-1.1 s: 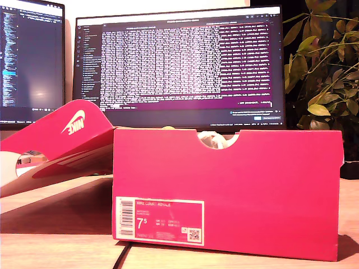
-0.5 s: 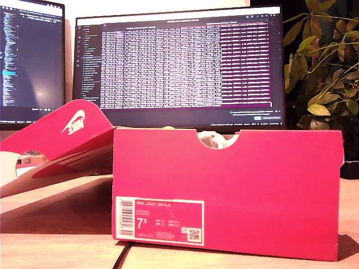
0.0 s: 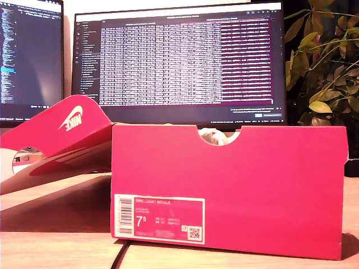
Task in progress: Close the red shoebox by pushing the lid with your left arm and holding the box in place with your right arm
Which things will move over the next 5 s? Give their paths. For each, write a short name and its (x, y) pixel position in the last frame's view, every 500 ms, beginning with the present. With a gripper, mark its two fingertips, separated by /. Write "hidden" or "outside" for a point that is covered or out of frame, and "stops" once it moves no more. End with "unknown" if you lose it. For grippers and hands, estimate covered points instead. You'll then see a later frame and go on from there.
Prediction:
red shoebox: (229, 188) (229, 188) (229, 188) (229, 188) (229, 188) (226, 187) (223, 186) (222, 186) (226, 185) (231, 184) (232, 184)
red shoebox lid: (47, 149) (47, 149) (47, 149) (47, 149) (47, 149) (46, 127) (45, 105) (53, 77) (135, 79) (218, 81) (246, 104)
left gripper: outside outside outside outside outside outside outside outside outside (168, 2)/(165, 1) (160, 1)/(157, 0)
right gripper: outside outside outside (348, 144)/(352, 144) (314, 155)/(318, 155) (307, 161)/(312, 161) (301, 166)/(306, 166) (300, 168)/(305, 168) (301, 160)/(306, 160) (301, 152)/(306, 152) (287, 132)/(291, 133)

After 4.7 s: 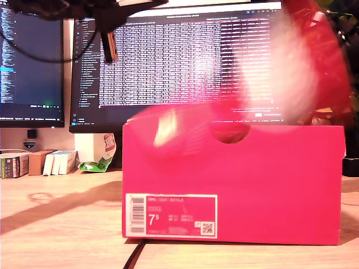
red shoebox lid: (251, 81) (243, 120) (238, 141) (237, 145) stops
left gripper: (168, 2)/(165, 1) (154, 1)/(151, 0) (136, 28)/(134, 25) (125, 49)/(127, 44) (112, 50)/(114, 46) (87, 19)/(89, 15) outside outside outside outside outside
right gripper: (302, 149)/(306, 149) (277, 121)/(280, 122) (273, 126)/(276, 127) (275, 128)/(279, 129) (269, 121)/(272, 123) outside outside outside outside outside outside

